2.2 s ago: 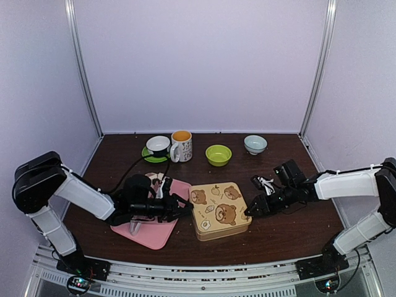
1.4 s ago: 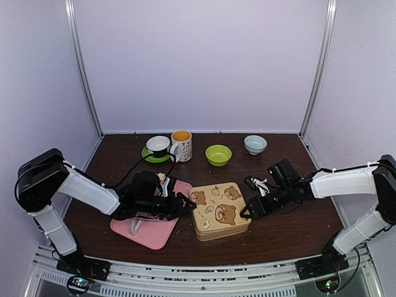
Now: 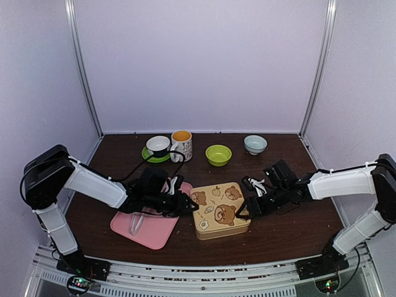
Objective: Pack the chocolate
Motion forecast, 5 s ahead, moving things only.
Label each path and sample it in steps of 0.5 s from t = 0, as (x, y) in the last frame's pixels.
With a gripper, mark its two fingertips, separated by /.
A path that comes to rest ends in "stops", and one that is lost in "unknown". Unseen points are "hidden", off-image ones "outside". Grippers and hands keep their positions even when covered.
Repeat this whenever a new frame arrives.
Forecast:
robot's left gripper: (193, 211)/(198, 208) (193, 210)/(198, 208) (193, 209)/(199, 208) (193, 208)/(199, 206) (193, 203)/(198, 202) (193, 202)/(198, 200) (191, 197)/(198, 196) (190, 184)/(194, 184) (192, 185)/(192, 185) (179, 201)/(179, 201) (183, 214)/(183, 214)
robot's right gripper: (236, 216)/(245, 214) (238, 198)/(248, 198) (226, 177)/(238, 179) (222, 180)/(228, 182) (232, 192)/(236, 194) (234, 193)/(236, 195) (234, 194)/(236, 195) (234, 193)/(237, 194) (242, 190)/(247, 191) (251, 195)/(259, 195) (253, 214)/(253, 214)

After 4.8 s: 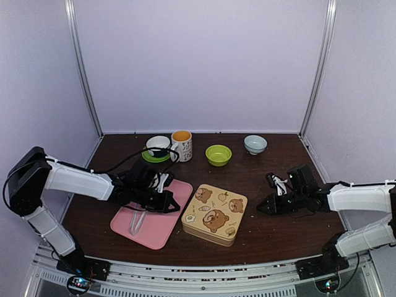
robot's left gripper: (179, 209)/(179, 209) (187, 218)/(187, 218) (187, 219)/(187, 219) (171, 202)/(171, 202) (189, 189)/(189, 189) (195, 199)/(195, 199) (197, 209)/(197, 209) (197, 222)/(197, 222) (201, 230)/(201, 230) (197, 232)/(197, 232) (168, 205)/(168, 205)
robot's right gripper: (257, 209)/(258, 209) (246, 212)/(246, 212) (240, 204)/(240, 204) (250, 192)/(250, 192) (235, 185)/(235, 185) (237, 187)/(237, 187) (239, 199)/(239, 199) (241, 210)/(241, 210) (242, 217)/(242, 217) (240, 225)/(240, 225) (249, 196)/(249, 196)

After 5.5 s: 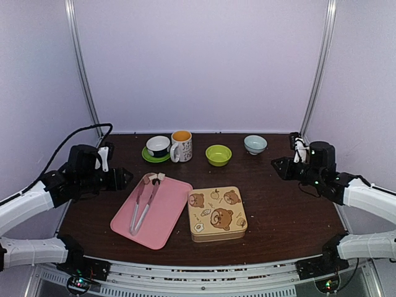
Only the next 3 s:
robot's left gripper: (119, 177)/(133, 176) (85, 160)/(108, 159) (76, 161)/(99, 161) (77, 163)/(99, 164) (84, 157)/(105, 160) stops
robot's right gripper: (271, 162)/(276, 163) (290, 146)/(309, 150) (294, 151)/(317, 153) (296, 151)/(318, 151) (297, 158)/(318, 160) stops

